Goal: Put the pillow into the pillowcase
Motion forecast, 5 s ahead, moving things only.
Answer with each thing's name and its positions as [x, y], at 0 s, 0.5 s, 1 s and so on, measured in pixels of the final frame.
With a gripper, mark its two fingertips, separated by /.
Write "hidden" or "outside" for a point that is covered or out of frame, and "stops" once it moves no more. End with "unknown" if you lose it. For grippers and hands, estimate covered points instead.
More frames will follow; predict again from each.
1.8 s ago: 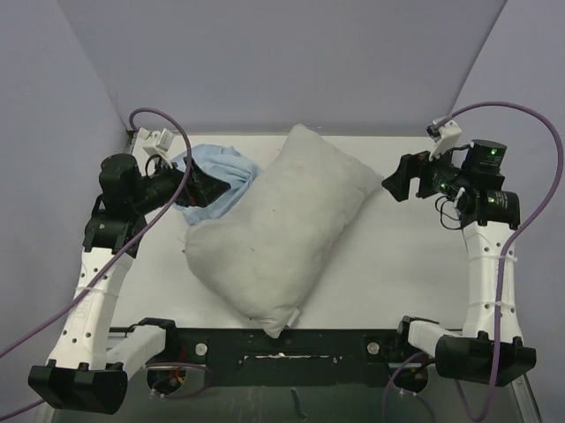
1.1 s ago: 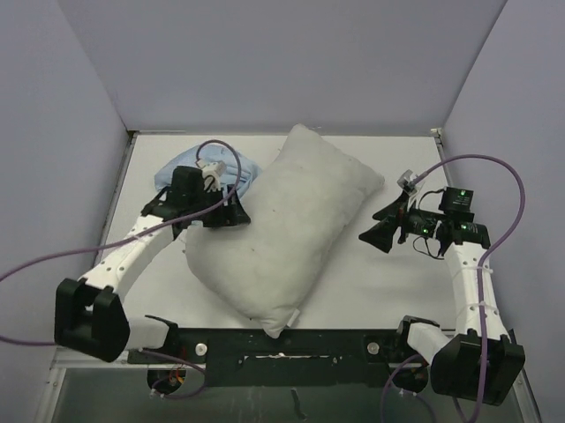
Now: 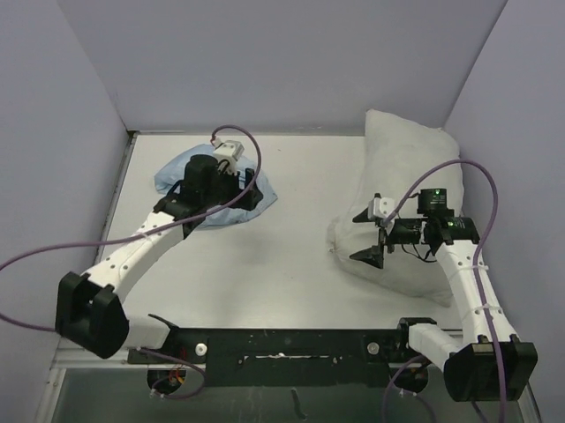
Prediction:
light blue pillowcase: [215, 185] [215, 185] [228, 191] [280, 212] [278, 220] [285, 217] [291, 214] [288, 217] [285, 220] [282, 222] [279, 221]
robot's left gripper: [240, 189]/[263, 195] [219, 198]/[242, 207] [256, 192]/[257, 193] [289, 171]/[290, 171] [280, 187]/[281, 187] [269, 195]/[276, 196] [265, 262]/[282, 275] [290, 254]/[294, 257] [223, 168]/[227, 170] [227, 238]/[241, 239] [256, 263]/[282, 278]
robot's right gripper: [350, 255]/[353, 219] [357, 260]/[360, 227] [355, 259]/[359, 226] [349, 246]/[354, 212] [317, 218]/[325, 191] [324, 177]/[324, 176] [329, 168]/[330, 168] [330, 172]/[330, 171] [351, 128]/[352, 126] [336, 195]/[337, 194] [334, 194]/[335, 193]

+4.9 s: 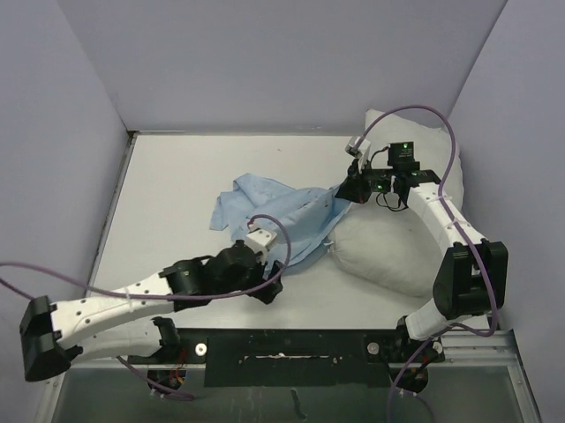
light blue pillowcase: [279, 221] [280, 222] [282, 222] [282, 223] [280, 223] [279, 206] [269, 166] [246, 127] [244, 135] [269, 188] [281, 195]
robot's left gripper: [258, 271]/[281, 285] [258, 249]/[262, 251] [243, 198]/[246, 198] [263, 240]/[281, 252] [265, 253]/[284, 269] [250, 198]/[251, 199] [201, 135]/[204, 136] [131, 78]/[133, 78] [221, 149]/[223, 149] [301, 236]/[302, 237] [296, 241]/[298, 242]
robot's right gripper: [335, 194]/[335, 193] [334, 195]/[335, 193] [339, 197]/[340, 196] [345, 193]/[346, 192] [343, 194]/[344, 192] [342, 192]/[342, 191] [357, 114]/[358, 112] [244, 120]/[245, 118] [343, 100]/[344, 99] [353, 169]/[353, 168] [340, 119]/[341, 118]

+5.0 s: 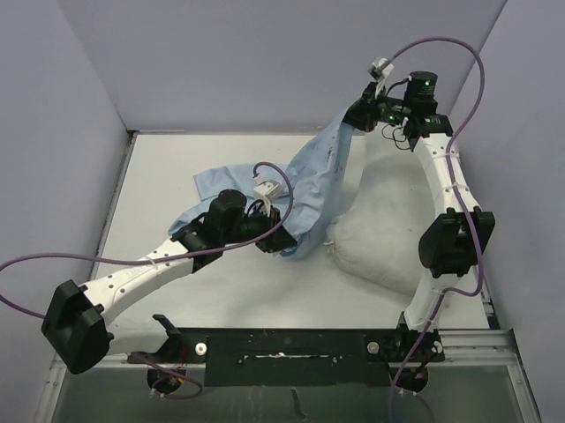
light blue pillowcase: [281, 194] [282, 206] [277, 207] [277, 207] [275, 205] [212, 184] [181, 184] [183, 188] [187, 193] [240, 196] [241, 197]
robot's left gripper: [296, 242]/[298, 243] [267, 232]/[280, 237] [193, 199]/[208, 185] [194, 187]/[209, 172] [208, 186]/[209, 185] [138, 116]/[139, 114] [142, 126]/[143, 125] [140, 139]/[141, 138] [113, 143]/[114, 141] [127, 167]/[140, 154] [193, 187]/[220, 195]
robot's right gripper: [339, 117]/[340, 116] [375, 164]/[389, 156] [314, 170]/[323, 145] [303, 200]/[311, 179] [314, 200]/[322, 179] [309, 220]/[309, 193] [280, 262]/[267, 232] [237, 241]/[223, 216] [250, 205]/[249, 204] [340, 204]/[341, 202] [333, 213]/[333, 211]

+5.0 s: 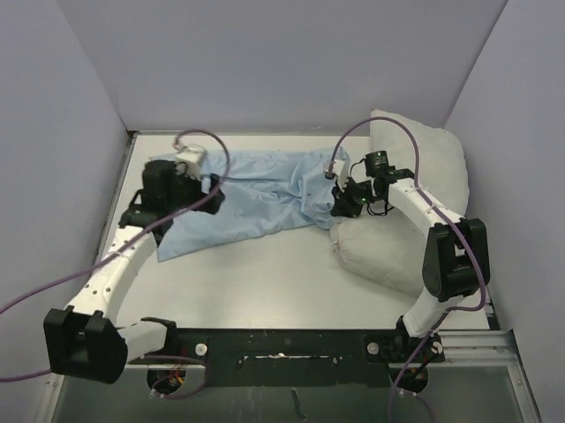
light blue pillowcase: [241, 197] [241, 196] [243, 194] [253, 183] [246, 210] [246, 213] [238, 198] [214, 140] [240, 161] [242, 193] [239, 225]
robot's left gripper: [196, 188]/[223, 196] [213, 237]/[227, 260] [205, 232]/[206, 233] [169, 165]/[170, 166] [181, 177]/[183, 179] [175, 189]/[177, 190] [171, 193]/[173, 195] [94, 95]/[97, 95] [133, 172]/[136, 172] [150, 214]/[175, 216] [249, 198]/[268, 204]
robot's right gripper: [333, 213]/[333, 211] [337, 210]/[338, 209] [337, 195]/[338, 194] [349, 147]/[355, 143] [342, 186]/[347, 151] [313, 200]/[306, 171] [298, 187]/[298, 182] [318, 79]/[319, 77] [306, 210]/[306, 208] [318, 276]/[308, 255] [364, 222]/[368, 197]

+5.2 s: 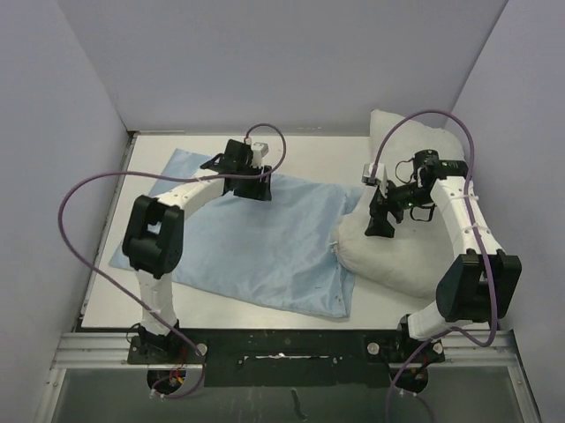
white pillow: [407, 211] [404, 202] [399, 185] [398, 180] [398, 178] [399, 178] [400, 179] [400, 181] [398, 193] [390, 202] [383, 199]
light blue pillowcase: [238, 235] [232, 232] [220, 226] [218, 226] stops
robot's left gripper: [255, 196]/[270, 199] [207, 199]/[214, 197] [180, 189]/[193, 184] [274, 197]/[289, 200] [312, 234]/[331, 240] [318, 241]/[333, 244] [322, 244]/[324, 245] [295, 202]/[297, 202] [285, 194]/[287, 194] [291, 194]/[293, 194] [311, 207]/[313, 208]
robot's right gripper: [366, 233]/[370, 207] [364, 248]/[365, 229] [370, 151]/[372, 150] [378, 160]/[379, 159] [382, 157]/[383, 157] [385, 157]/[387, 157] [387, 157]/[388, 157] [383, 166]/[383, 166] [364, 189]/[364, 187] [343, 212]/[343, 211] [318, 188]/[318, 187]

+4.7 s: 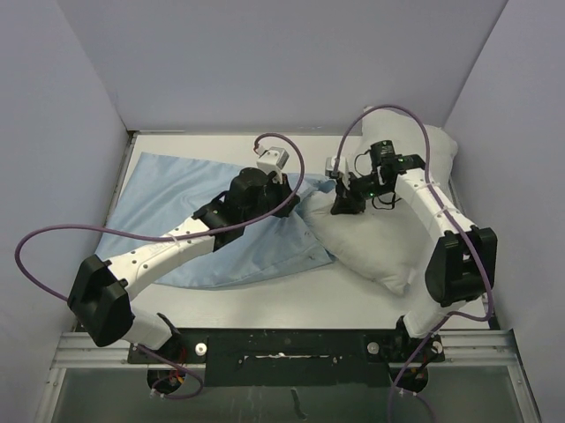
white pillow: [384, 203] [381, 196] [379, 190] [377, 186] [375, 184] stops
robot's left gripper: [298, 198]/[300, 199] [313, 207]/[315, 208] [305, 215]/[306, 216] [306, 219]/[307, 219] [306, 225]/[307, 226] [322, 220]/[323, 220] [323, 195]/[324, 194] [317, 193]/[325, 193] [282, 203]/[299, 209] [299, 253]/[320, 260] [313, 240]/[316, 240]
robot's right gripper: [332, 211]/[332, 210] [306, 184]/[309, 180] [356, 209]/[359, 171] [344, 266]/[332, 237] [332, 208]/[332, 205] [309, 224]/[310, 222] [302, 222]/[302, 221] [299, 228]/[300, 223] [330, 223]/[331, 195] [338, 245]/[337, 212] [335, 235]/[336, 211]

